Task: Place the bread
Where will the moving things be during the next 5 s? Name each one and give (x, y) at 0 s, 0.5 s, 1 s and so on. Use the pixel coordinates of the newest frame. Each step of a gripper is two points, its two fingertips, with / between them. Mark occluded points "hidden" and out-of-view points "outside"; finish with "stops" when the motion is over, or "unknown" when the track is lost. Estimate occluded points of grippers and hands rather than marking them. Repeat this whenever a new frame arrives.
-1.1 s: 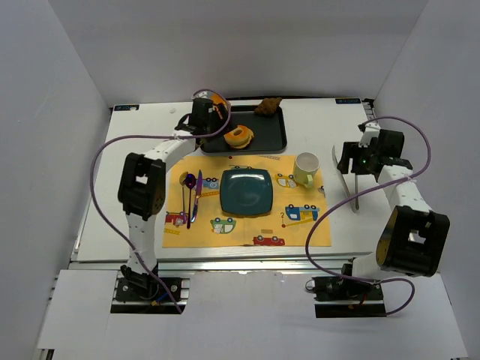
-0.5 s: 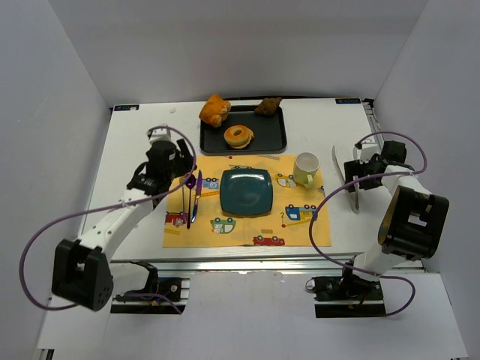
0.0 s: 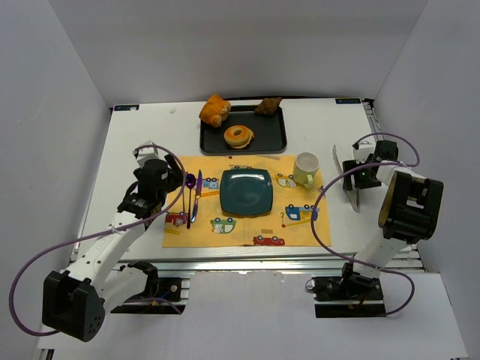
metal tongs: (348, 178) (350, 174) (305, 118) (285, 117) (292, 102) (303, 104) (298, 109) (295, 112) (293, 116) (294, 117) (300, 114)
robot's left gripper: (162, 179)/(181, 171) (162, 182)/(181, 173) (163, 181)/(182, 172) (162, 179)/(181, 169) (164, 181)/(183, 171) (166, 181)/(184, 170) (169, 180)/(187, 169) stops
robot's right gripper: (344, 188)/(362, 186) (351, 181)/(353, 181) (318, 125)/(322, 123) (286, 123)/(292, 122) (286, 110)/(293, 111) (301, 106)/(306, 109) (296, 112)/(300, 116) (294, 113)/(297, 119) (291, 118)/(293, 122) (289, 120)/(290, 123) (298, 116)/(298, 119)

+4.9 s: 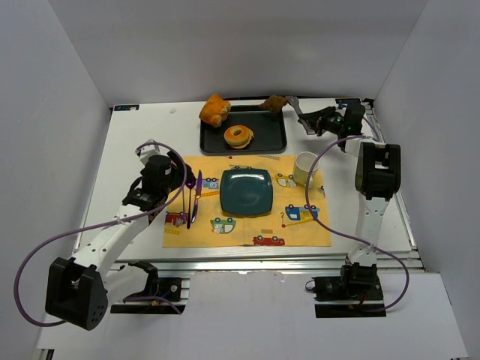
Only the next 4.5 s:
brown croissant: (274, 103) (262, 96) (242, 173) (245, 185) (250, 195) (250, 199) stops
metal tongs: (301, 115) (297, 110) (278, 169) (282, 185) (282, 180) (290, 156) (343, 162) (350, 181) stops
robot's left gripper: (172, 177)/(189, 167) (170, 173)/(187, 162) (167, 177)/(185, 167) (167, 179)/(185, 169) (166, 179)/(184, 169) (167, 181)/(184, 171) (174, 177)/(191, 168) (176, 175)/(193, 167) (177, 175)/(194, 167) (184, 170)/(186, 169)
robot's right gripper: (298, 116)/(298, 119) (295, 113)/(295, 116) (280, 178)/(282, 179) (282, 191)/(285, 193) (281, 185)/(286, 187) (284, 169)/(286, 169) (351, 164)/(353, 164) (345, 190)/(361, 188) (356, 150)/(379, 146) (276, 165)/(283, 141)

